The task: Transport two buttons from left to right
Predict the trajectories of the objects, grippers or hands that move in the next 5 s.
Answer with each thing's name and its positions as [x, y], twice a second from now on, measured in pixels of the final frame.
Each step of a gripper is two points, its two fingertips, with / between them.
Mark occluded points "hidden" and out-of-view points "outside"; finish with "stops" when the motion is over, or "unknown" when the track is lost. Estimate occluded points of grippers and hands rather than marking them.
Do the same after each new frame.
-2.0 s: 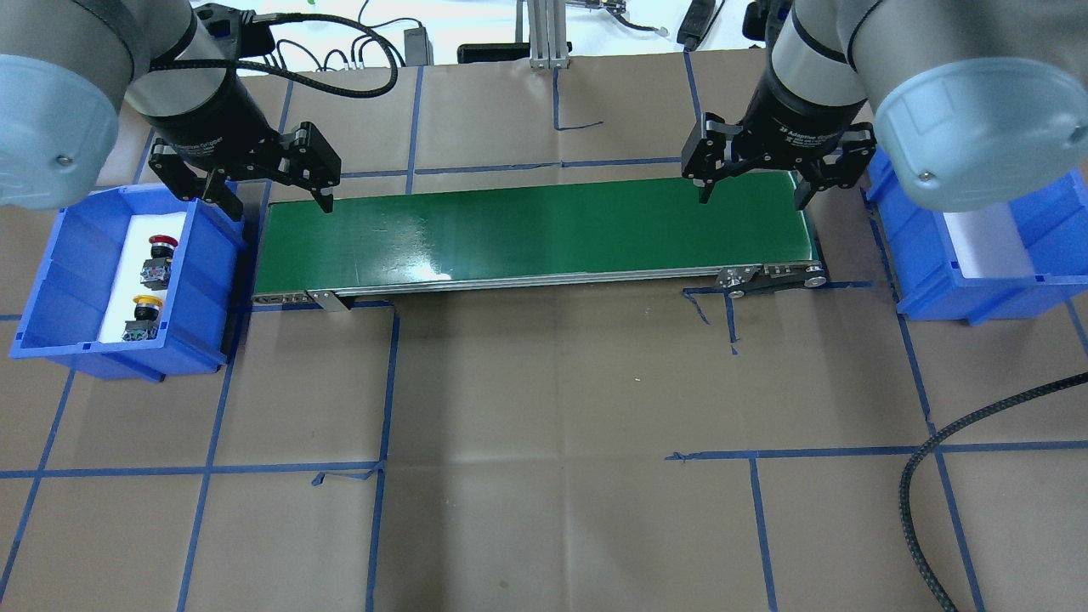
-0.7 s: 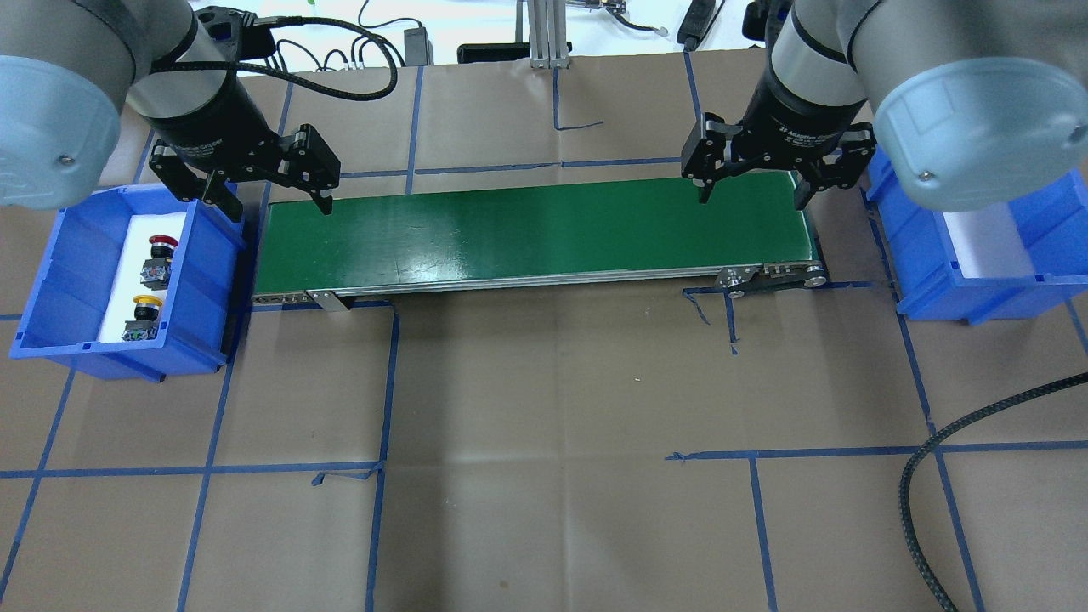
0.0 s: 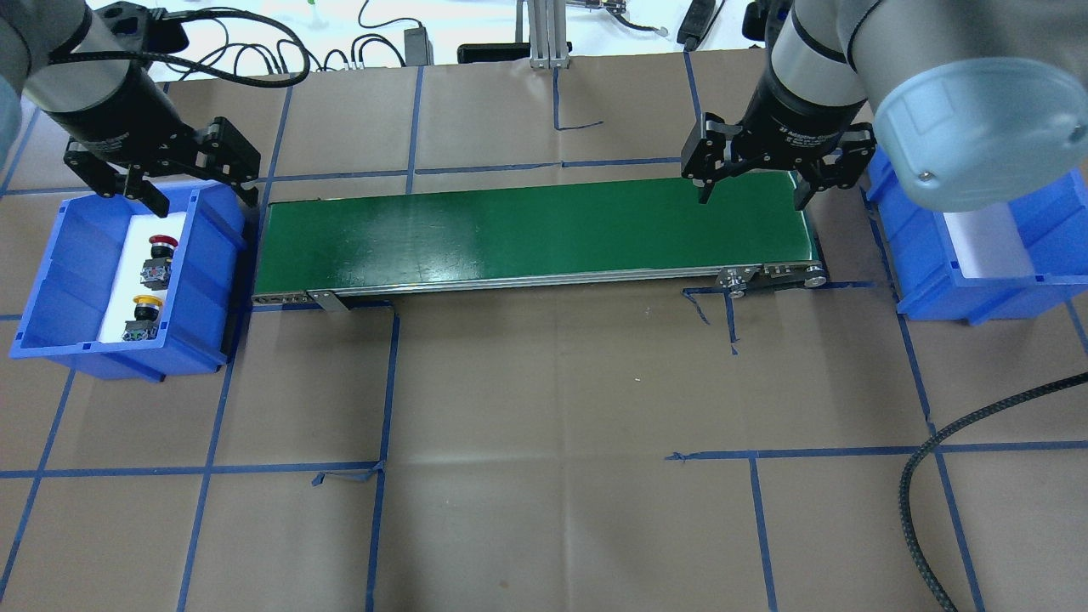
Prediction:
yellow push button: [144, 318] [144, 318] [144, 318] [144, 318] [144, 318] [144, 318] [144, 318] [143, 318] [134, 315] [101, 290] [78, 253]
robot's left gripper: [167, 208]/[249, 198] [45, 227]/[126, 214] outside/[72, 255] [29, 296]/[96, 292] [68, 304]/[127, 303] [95, 318]/[152, 318] [112, 332]/[168, 333] [117, 332]/[169, 332] [128, 326]/[152, 325] [96, 300]/[123, 300] [41, 263]/[70, 263]

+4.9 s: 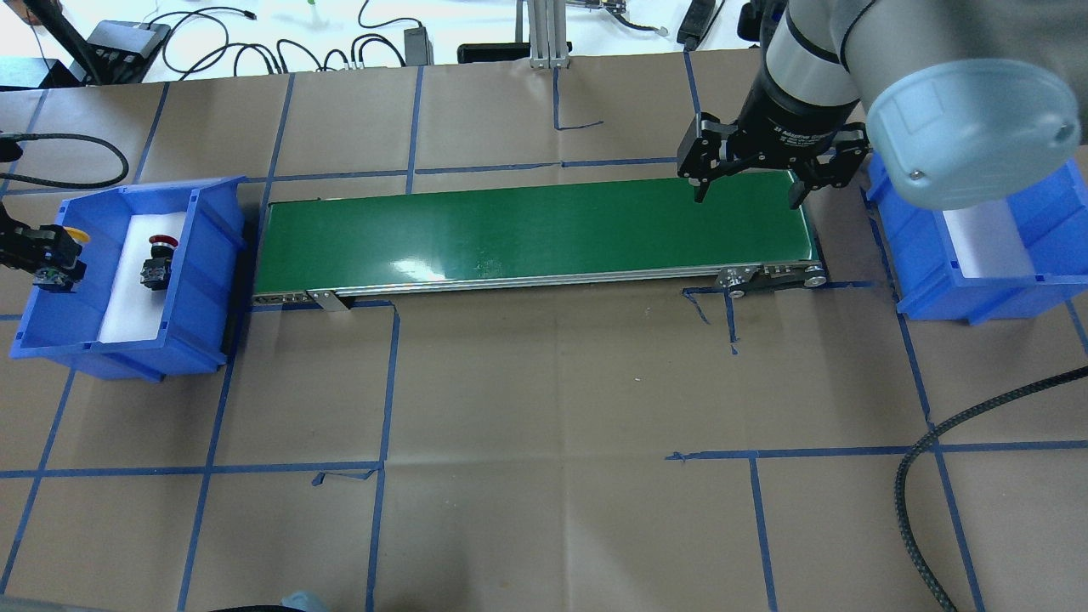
yellow push button: [63, 258] [146, 228] [229, 198] [300, 193] [333, 222] [343, 233] [358, 234] [376, 232] [392, 229] [407, 228] [422, 226]
robot's left gripper: [53, 272]/[81, 271] [48, 221]/[77, 219] [182, 193]/[211, 189] [302, 200]/[329, 197] [325, 231]/[350, 228] [330, 242]/[356, 238] [297, 214]/[357, 207] [258, 179]/[328, 170] [208, 164]/[280, 157] [110, 176]/[179, 169] [58, 196]/[124, 192]

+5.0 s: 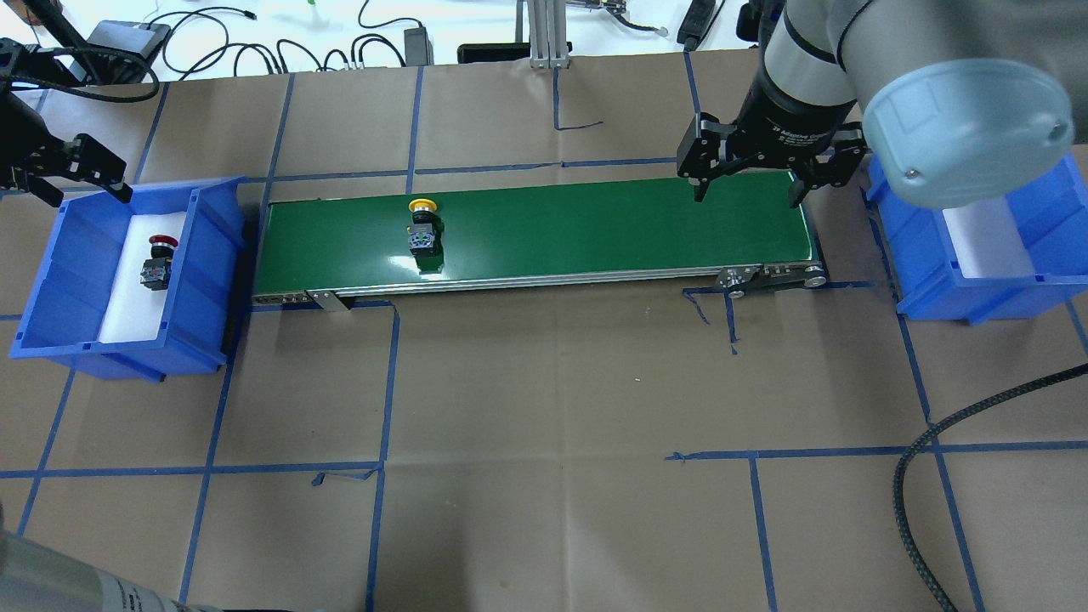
yellow push button: [423, 226] [440, 226] [456, 226] [471, 224] [487, 223] [503, 221] [518, 221] [534, 220] [550, 219] [565, 218] [580, 217]
red push button: [158, 262] [158, 262] [158, 262] [158, 262] [157, 261] [142, 249] [103, 231] [101, 212] [202, 200] [280, 212] [308, 232]
robot's left gripper: [60, 198]/[124, 195] [87, 218]/[147, 216] [120, 243]/[177, 241] [136, 256]/[190, 255] [147, 253]/[182, 252] [143, 242]/[163, 241] [97, 219]/[119, 219] [83, 202]/[108, 200] [199, 183]/[223, 180] [280, 206]/[303, 203] [304, 228]/[325, 225]
robot's right gripper: [701, 194]/[787, 200] [701, 193]/[786, 200] [696, 196]/[779, 203] [684, 190]/[762, 197] [674, 184]/[747, 191] [673, 184]/[744, 190] [671, 185]/[742, 191] [669, 187]/[739, 193] [666, 185]/[733, 191] [663, 183]/[730, 189] [647, 178]/[712, 185]

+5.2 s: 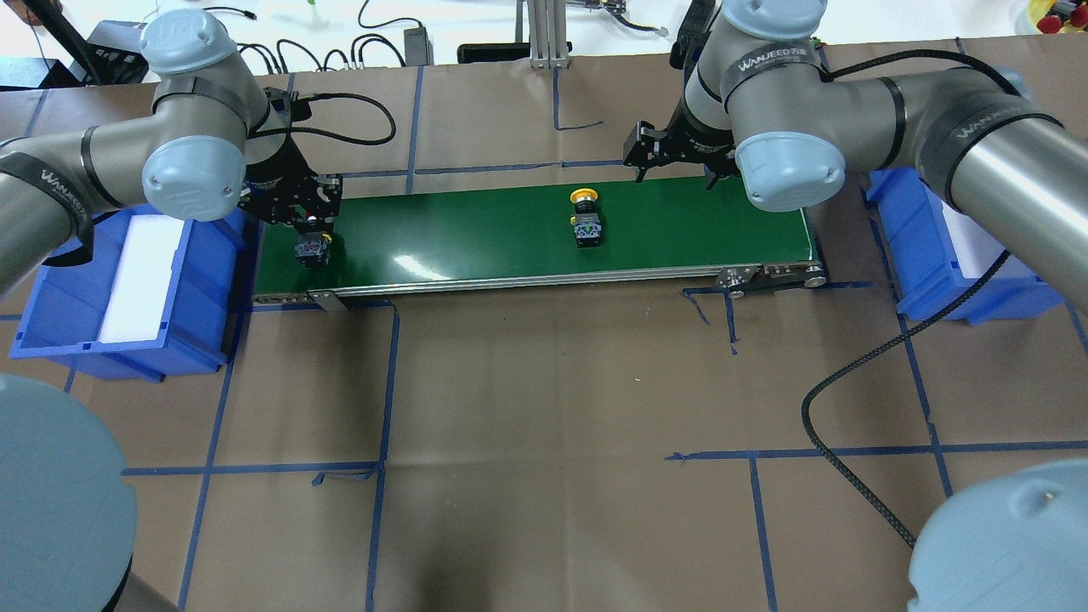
yellow push button: [587, 216] [603, 216] [619, 215] [635, 214] [650, 213] [662, 212] [679, 211] [702, 219] [836, 176] [1023, 148] [1044, 205]
red push button: [313, 236] [317, 236] [332, 235] [348, 234] [362, 233] [375, 231] [390, 231] [404, 230] [419, 229] [432, 228] [447, 227]
robot's left gripper: [306, 230]/[327, 227] [302, 223]/[324, 220] [265, 192]/[325, 184] [247, 165]/[316, 156] [263, 174]/[342, 166] [254, 196]/[335, 188] [241, 193]/[325, 184] stops
robot's right gripper: [642, 176]/[706, 183] [635, 177]/[696, 185] [635, 177]/[695, 187] [637, 179]/[697, 189] [645, 192]/[705, 199] [647, 198]/[706, 204] [655, 207]/[711, 211] [684, 228]/[713, 229] [815, 180]/[848, 180] [989, 156]/[1026, 154] [1019, 214]/[1055, 214]

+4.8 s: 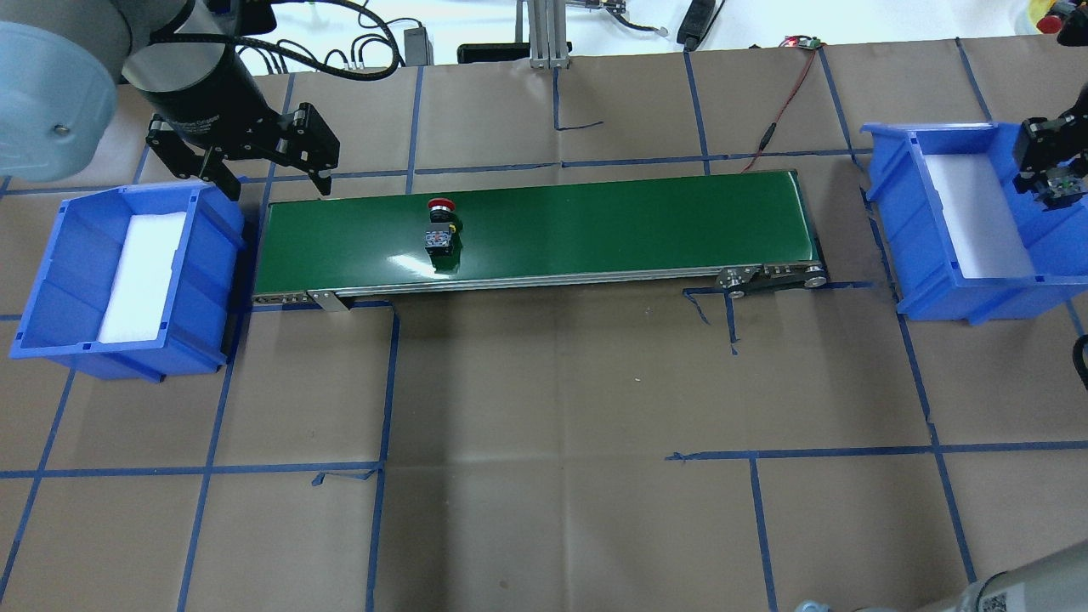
yellow push button: [1057, 177] [1030, 230] [1008, 247] [990, 257] [983, 259] stops
red push button: [440, 228] [454, 226] [467, 225] [481, 224] [495, 223] [508, 222] [520, 221] [534, 221] [547, 219] [561, 219] [575, 218]
robot's right gripper: [1021, 184]/[1058, 183] [999, 242]/[1033, 243] [975, 265]/[1007, 266] [968, 273]/[998, 274] [960, 274]/[999, 275] [960, 258]/[1020, 259] [993, 215]/[1068, 215] [990, 186]/[1070, 184] [911, 142]/[997, 145] [805, 131]/[888, 136] [749, 126]/[828, 129]

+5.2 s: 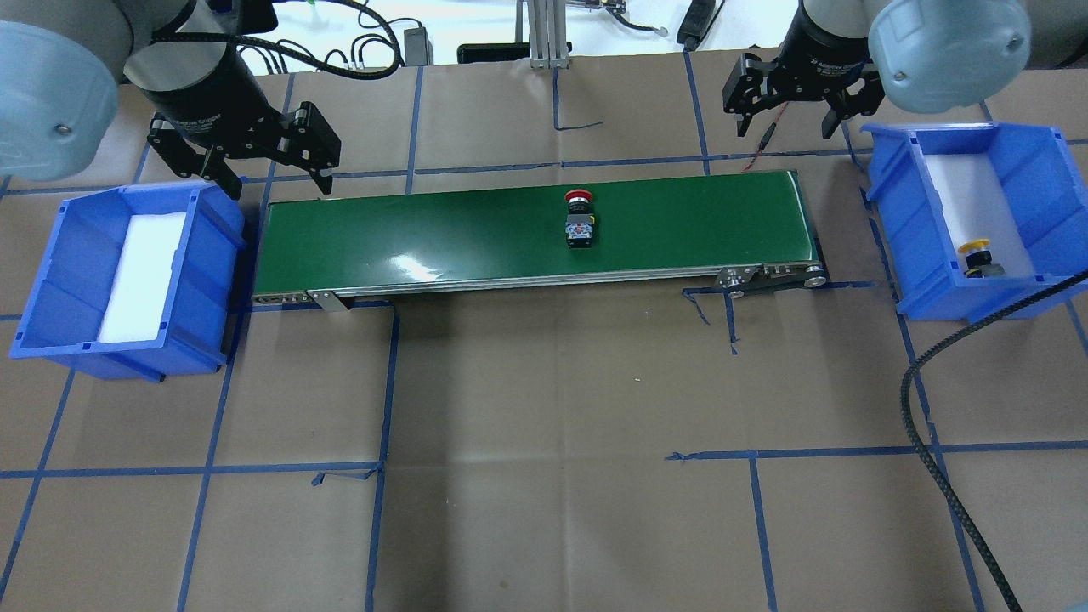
red push button: [580, 218] [594, 217] [608, 216] [623, 215] [638, 214] [653, 213] [668, 211] [685, 208] [705, 203] [826, 153] [937, 107]
robot's right gripper: [744, 129]/[822, 132] [724, 129]/[799, 136] [716, 139]/[788, 150] [706, 165]/[775, 178] [668, 177]/[732, 195] [644, 189]/[705, 205] [643, 200]/[702, 216] [660, 216]/[714, 226] [685, 221]/[712, 225] [779, 162]/[811, 163] [931, 128]/[965, 127]

